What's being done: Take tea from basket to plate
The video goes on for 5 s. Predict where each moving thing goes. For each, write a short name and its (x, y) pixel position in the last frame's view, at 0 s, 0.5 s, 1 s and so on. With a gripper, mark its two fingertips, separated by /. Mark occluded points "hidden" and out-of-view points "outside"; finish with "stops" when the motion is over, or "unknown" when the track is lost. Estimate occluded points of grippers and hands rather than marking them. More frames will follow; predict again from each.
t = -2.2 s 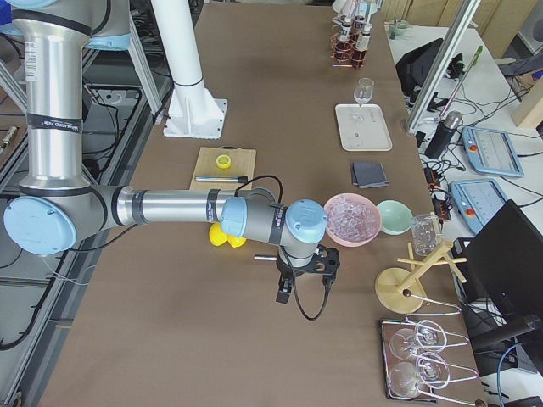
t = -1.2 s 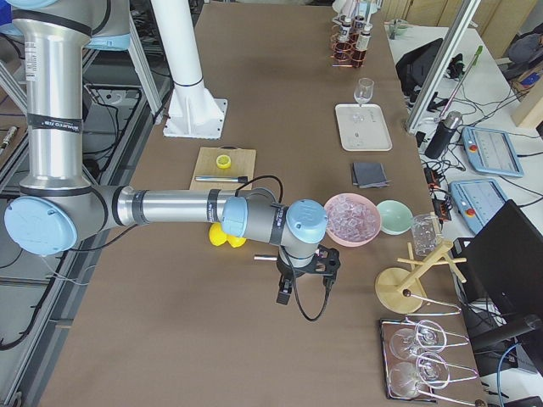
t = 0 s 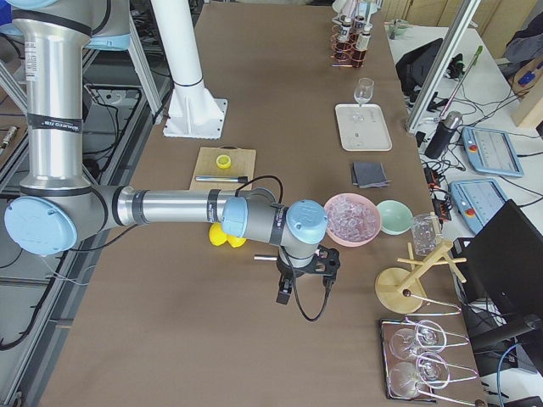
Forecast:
copper wire basket: (349, 41) (349, 41) (349, 41) (349, 41) (349, 41) (349, 41) (349, 40) (349, 40) (338, 31) (326, 21) (315, 36)
tea bottle with white cap: (361, 47) (361, 47) (361, 47) (361, 47) (361, 47) (361, 46) (361, 46) (361, 45) (352, 35) (341, 24) (331, 40)
tea bottle with white cap: (343, 40) (343, 40) (343, 40) (343, 40) (343, 40) (343, 40) (343, 39) (343, 39) (331, 28) (318, 18) (307, 32)
tea bottle with white cap: (356, 35) (356, 35) (356, 35) (356, 35) (356, 35) (356, 35) (356, 34) (356, 34) (343, 23) (329, 11) (318, 23)
robot's left gripper: outside outside outside outside outside/(343, 0) outside/(342, 1) outside/(344, 2) outside/(350, 1) outside outside outside

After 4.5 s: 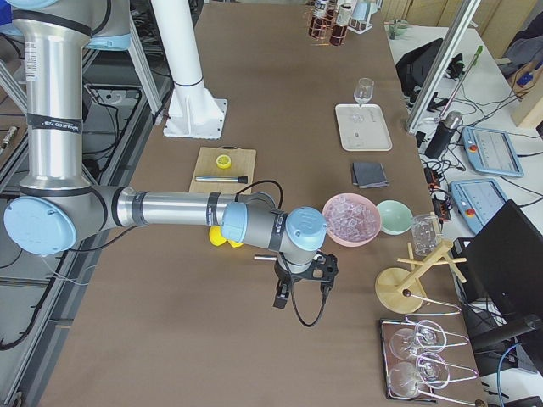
copper wire basket: (327, 20) (316, 36) (304, 51) (291, 66) (277, 82) (270, 92) (268, 96) (269, 98) stops
tea bottle with white cap: (341, 24) (331, 40) (321, 56) (307, 72) (293, 88) (285, 99) (282, 104) (283, 105) stops
tea bottle with white cap: (318, 17) (307, 32) (296, 46) (282, 62) (269, 77) (261, 87) (259, 92) (260, 94) stops
tea bottle with white cap: (329, 11) (319, 23) (308, 35) (296, 51) (283, 67) (277, 77) (277, 80) (277, 82) stops
robot's left gripper: outside outside (311, 3)/(307, 5) (297, 21)/(292, 22) (283, 34)/(278, 35) (274, 46)/(269, 46) (274, 51)/(268, 51) (274, 53)/(269, 54) stops
robot's right gripper: (286, 271)/(279, 301) (286, 271)/(279, 301) (285, 272)/(278, 302) (285, 273)/(277, 302) (284, 273)/(276, 303) (283, 274)/(275, 303) (283, 274)/(275, 304) (283, 274)/(275, 304) (282, 275)/(274, 304) (287, 269)/(279, 299) (307, 224)/(308, 251)

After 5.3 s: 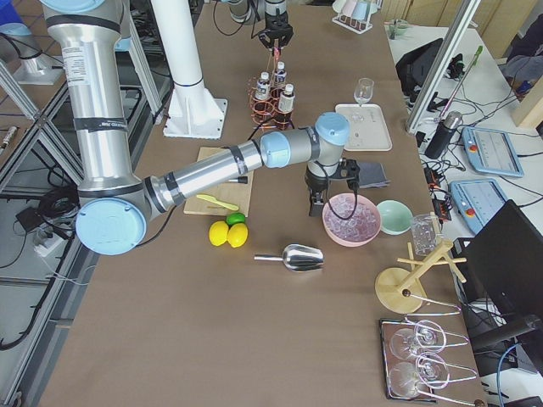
tea bottle with white cap: (285, 107) (285, 107) (285, 107) (285, 107) (285, 107) (285, 107) (285, 107) (286, 105) (293, 95) (301, 86) (318, 96)
robot's right gripper: (311, 192)/(312, 215) (306, 147)/(303, 167) (301, 129)/(293, 146) (302, 107)/(291, 121) (302, 86)/(291, 97) (294, 82)/(284, 91) (289, 85)/(285, 90) (290, 85)/(285, 90) (288, 78)/(283, 83) (304, 62)/(299, 67) (335, 57)/(329, 62)

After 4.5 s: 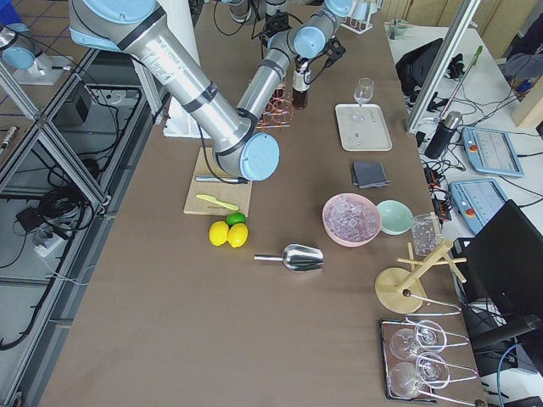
copper wire basket: (271, 100) (273, 98) (276, 95) (279, 91) (285, 73) (296, 55) (307, 38) (320, 23) (336, 22) (343, 25) (348, 29)
tea bottle with white cap: (300, 86) (318, 96) (335, 106) (351, 116) (361, 119) stops
tea bottle with white cap: hidden hidden hidden (271, 86) (278, 68) (288, 51) (299, 33) (311, 18) (327, 17) (335, 21) (340, 26)
tea bottle with white cap: (277, 85) (281, 83) (284, 81) (288, 77) (295, 60) (305, 43) (316, 26) (327, 12) (343, 13) (350, 17) (355, 22)
robot's left gripper: (277, 56)/(272, 57) (277, 56)/(272, 57) (277, 55)/(272, 55) (284, 45)/(279, 46) (293, 27)/(288, 27) (303, 4)/(298, 4) outside outside outside outside outside
robot's right gripper: (304, 62)/(298, 67) (334, 57)/(328, 62) (350, 75)/(345, 80) (356, 93)/(352, 98) (365, 98)/(361, 104) (366, 96)/(363, 102) (363, 99)/(361, 105) (363, 100)/(360, 106) (364, 93)/(360, 106) (354, 84)/(348, 101) (326, 103)/(319, 122)

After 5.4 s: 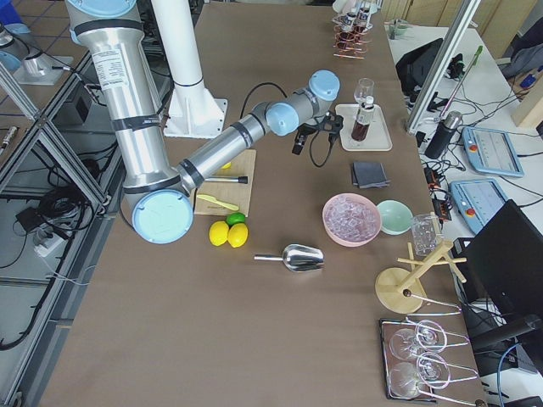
robot's left gripper: outside outside outside outside outside/(356, 1) outside outside outside outside outside outside
robot's right gripper: (302, 130)/(295, 151) (287, 172)/(284, 196) (277, 223)/(279, 249) (271, 250)/(274, 278) (277, 257)/(280, 285) (286, 254)/(289, 283) (298, 252)/(302, 280) (301, 252)/(307, 279) (300, 254)/(306, 282) (302, 254)/(309, 281) (302, 250)/(309, 277)

